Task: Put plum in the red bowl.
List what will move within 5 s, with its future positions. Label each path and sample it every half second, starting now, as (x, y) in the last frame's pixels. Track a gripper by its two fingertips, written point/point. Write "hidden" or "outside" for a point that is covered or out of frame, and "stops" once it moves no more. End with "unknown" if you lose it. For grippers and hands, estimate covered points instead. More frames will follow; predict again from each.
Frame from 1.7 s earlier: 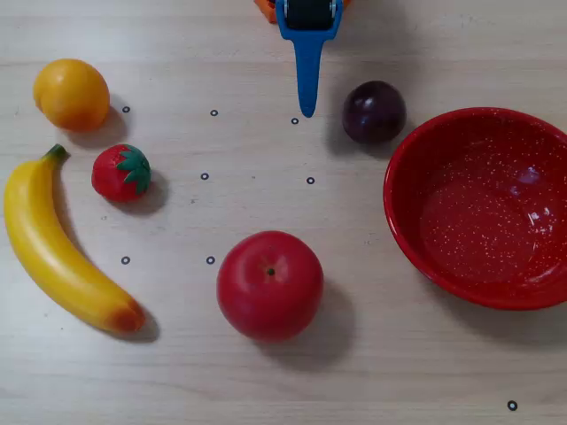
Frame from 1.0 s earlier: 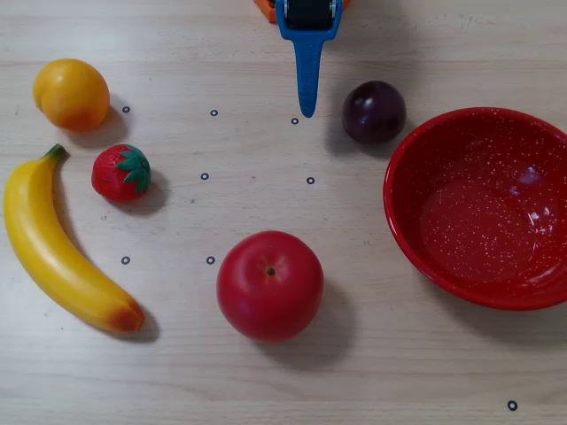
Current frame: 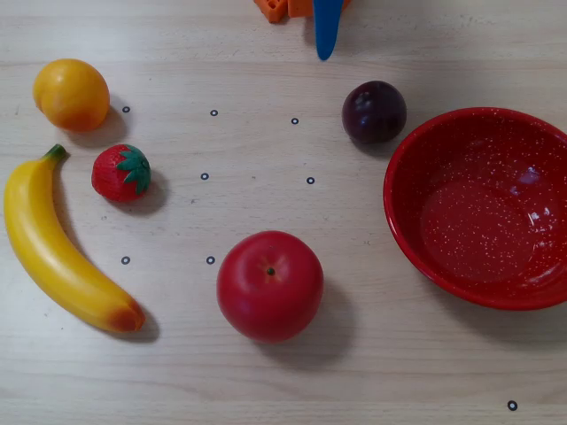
blue robot gripper: (324, 58)/(323, 57) (336, 69)/(336, 64) (348, 79)/(349, 72) (359, 94)/(361, 81) (365, 131)/(372, 92) (373, 156)/(387, 92) (373, 170)/(391, 95) (367, 174)/(388, 95) (363, 172)/(385, 94) stops

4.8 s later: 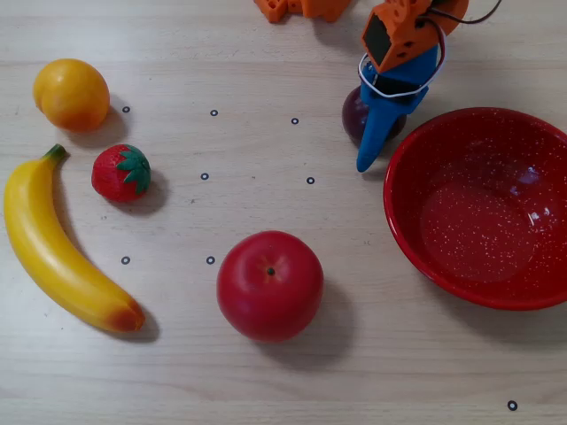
dark purple plum: (374, 112) (374, 113) (374, 114) (374, 116) (373, 111) (365, 87) (419, 68) (524, 71) (522, 193) (479, 186) (540, 221)
blue robot gripper: (361, 170)/(384, 94) (360, 169)/(383, 96) (359, 169)/(382, 98) (360, 167)/(381, 100) (360, 153)/(377, 96) (351, 131)/(368, 78) (424, 106)/(409, 76) (565, 89)/(492, 99) (565, 124)/(482, 135) (540, 148)/(467, 146) (428, 110)/(423, 109)

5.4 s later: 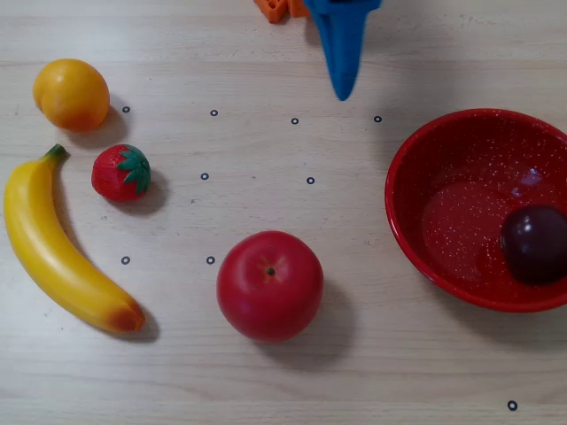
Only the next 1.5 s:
dark purple plum: (537, 243) (540, 229) (539, 233) (539, 236)
blue robot gripper: (344, 99)/(341, 97) (338, 116)/(338, 113) (329, 115)/(328, 112) (322, 114)/(321, 112)

